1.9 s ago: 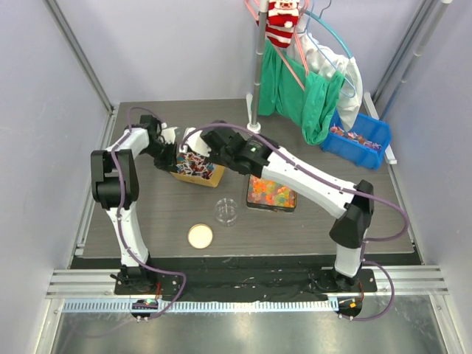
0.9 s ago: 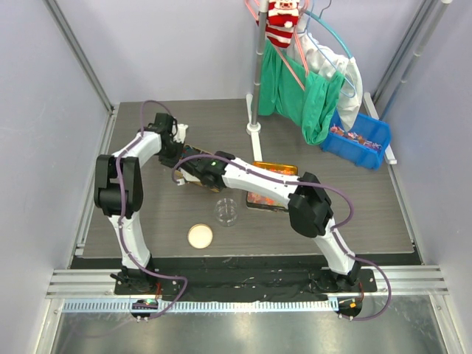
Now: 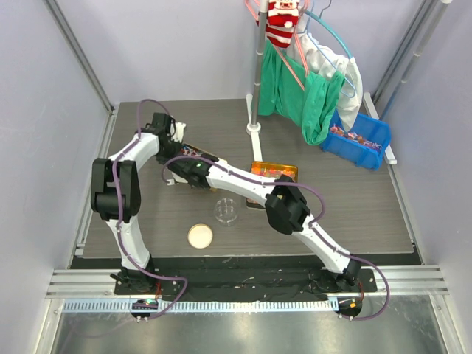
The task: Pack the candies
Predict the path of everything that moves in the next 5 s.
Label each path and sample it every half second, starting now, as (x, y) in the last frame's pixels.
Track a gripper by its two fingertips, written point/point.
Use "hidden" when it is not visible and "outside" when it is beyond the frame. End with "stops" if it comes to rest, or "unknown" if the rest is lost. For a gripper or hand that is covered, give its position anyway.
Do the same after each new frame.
clear round jar: (226, 212) (226, 212) (226, 212) (226, 212) (226, 212) (226, 212) (227, 212) (227, 212) (229, 211) (233, 211) (236, 210)
clear plastic scoop: hidden hidden hidden (209, 164) (211, 164) (221, 169) (230, 183) (232, 201) (235, 211) (239, 213) (235, 202)
robot's right gripper: (220, 174)/(220, 172) (208, 174)/(209, 172) (208, 173)/(209, 172) (221, 156)/(222, 155) (228, 164)/(229, 162) (244, 169)/(244, 168) (256, 189)/(256, 188) (260, 199)/(260, 197) (265, 199)/(265, 198) (267, 201)/(266, 200) (259, 192)/(259, 191)

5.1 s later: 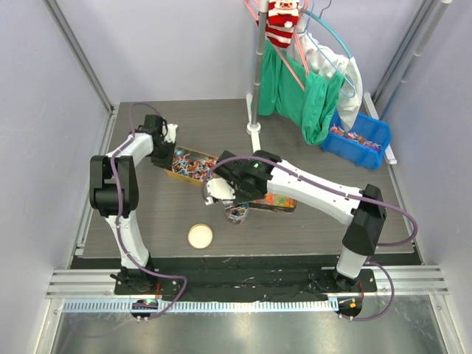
clear plastic scoop: (235, 201) (224, 179) (211, 172) (208, 170) (206, 169) (206, 170) (207, 171) (209, 172) (209, 172) (207, 174) (208, 176)
robot's left gripper: (168, 168)/(171, 169) (159, 163)/(177, 166) (170, 144)/(187, 148) (187, 149)/(196, 153) (193, 160)/(203, 161) (184, 154)/(197, 157) (158, 152)/(177, 156) (159, 160)/(171, 163) (169, 167)/(171, 168) (173, 167)/(174, 167) (176, 168)/(176, 168)
robot's right gripper: (258, 190)/(258, 189) (249, 177)/(249, 175) (236, 169)/(237, 168) (230, 169)/(230, 167) (224, 167)/(224, 165) (226, 168)/(226, 167) (228, 168)/(229, 167) (231, 168)/(231, 167) (231, 168)/(232, 167) (232, 168)/(233, 166) (236, 168)/(236, 167)

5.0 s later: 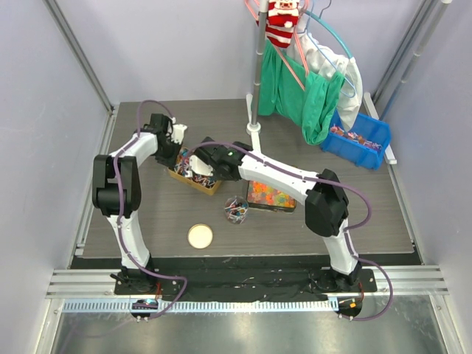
gold tin of lollipops: (195, 171) (206, 172) (204, 168) (198, 167) stops
clear plastic scoop: (207, 178) (215, 164) hidden (207, 172) hidden hidden hidden hidden hidden hidden (205, 172)
robot's left gripper: (174, 167)/(175, 168) (184, 171)/(184, 171) (185, 171)/(186, 171) (175, 170)/(175, 170) (175, 167)/(176, 167) stops
robot's right gripper: (236, 170)/(236, 168) (230, 149)/(231, 147) (237, 139)/(238, 138) (233, 153)/(234, 151) (235, 161)/(235, 160) (230, 165)/(229, 163) (222, 169)/(222, 167) (213, 174)/(212, 172) (202, 176)/(202, 175) (212, 176)/(213, 175) (213, 167)/(214, 166)

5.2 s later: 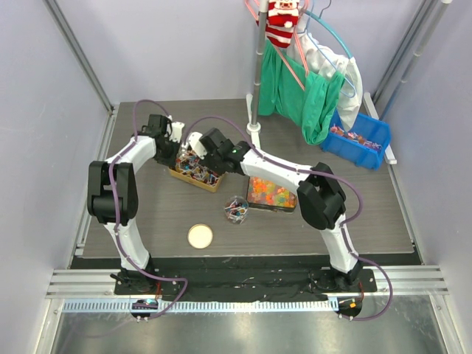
clear plastic scoop: (206, 172) (219, 175) (232, 179) (240, 204) (241, 209) (243, 211) (243, 209) (241, 205) hidden hidden hidden
robot's left gripper: (174, 166)/(174, 166) (174, 166)/(174, 166) (174, 166)/(174, 166) (174, 166)/(174, 166) (174, 166)/(174, 166) (173, 166)/(174, 166) (173, 167)/(174, 167) (176, 167)/(177, 167) (175, 166)/(182, 168) (165, 152)/(182, 155) (193, 154)/(198, 157)
robot's right gripper: (215, 167)/(216, 166) (231, 168)/(231, 166) (253, 184)/(254, 182) (273, 198)/(273, 196) (271, 199)/(271, 198) (273, 199)/(273, 197) (279, 198)/(278, 197) (260, 179)/(260, 178) (252, 174)/(252, 172) (249, 171)/(249, 170) (243, 170)/(243, 169)

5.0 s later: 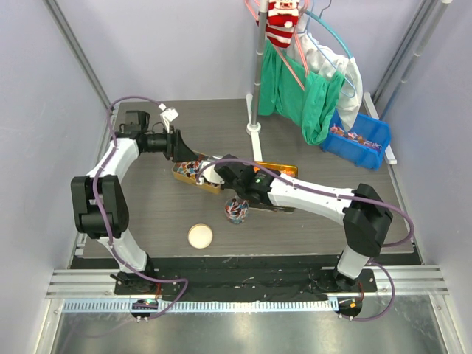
gold tin of lollipops: (200, 171) (200, 171) (200, 171) (200, 171) (200, 171) (200, 171) (200, 171) (202, 174) (206, 177) (208, 178) (209, 180)
robot's left gripper: (194, 154)/(199, 158) (206, 165)/(212, 169) (206, 166)/(212, 170) (201, 163)/(209, 167) (170, 149)/(187, 155) (164, 156)/(180, 160) (173, 162)/(182, 166) (183, 166)/(183, 166) (190, 167)/(191, 168) stops
robot's right gripper: (242, 170)/(242, 169) (234, 169)/(235, 168) (235, 173)/(235, 172) (237, 173)/(237, 172) (240, 165)/(240, 164) (240, 165)/(240, 164) (240, 165)/(240, 164) (240, 168)/(241, 166) (245, 174)/(245, 172) (242, 169)/(242, 167) (232, 178)/(232, 176)

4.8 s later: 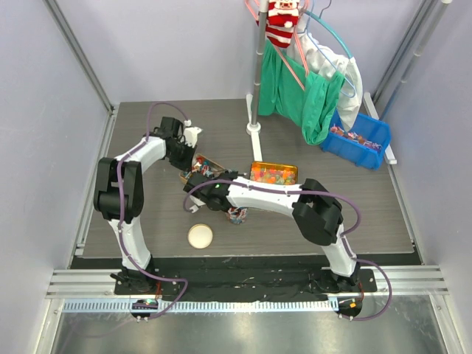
clear plastic scoop: hidden hidden hidden (222, 179) (229, 167) hidden hidden hidden (226, 173) hidden hidden
robot's left gripper: (191, 170)/(191, 170) (189, 170)/(189, 170) (191, 171)/(191, 171) (196, 171)/(197, 171) (200, 172)/(200, 172) (199, 170)/(199, 170) (198, 169)/(199, 169) (198, 169)/(198, 169) (195, 170)/(196, 170) (189, 171)/(189, 171) (186, 171)/(186, 171)
robot's right gripper: (237, 174)/(237, 173) (227, 180)/(226, 178) (233, 176)/(233, 175) (250, 166)/(250, 164) (273, 158)/(274, 157) (275, 182)/(275, 181) (263, 178)/(263, 176) (257, 178)/(257, 176) (278, 159)/(279, 158) (258, 159)/(258, 157) (237, 173)/(236, 172)

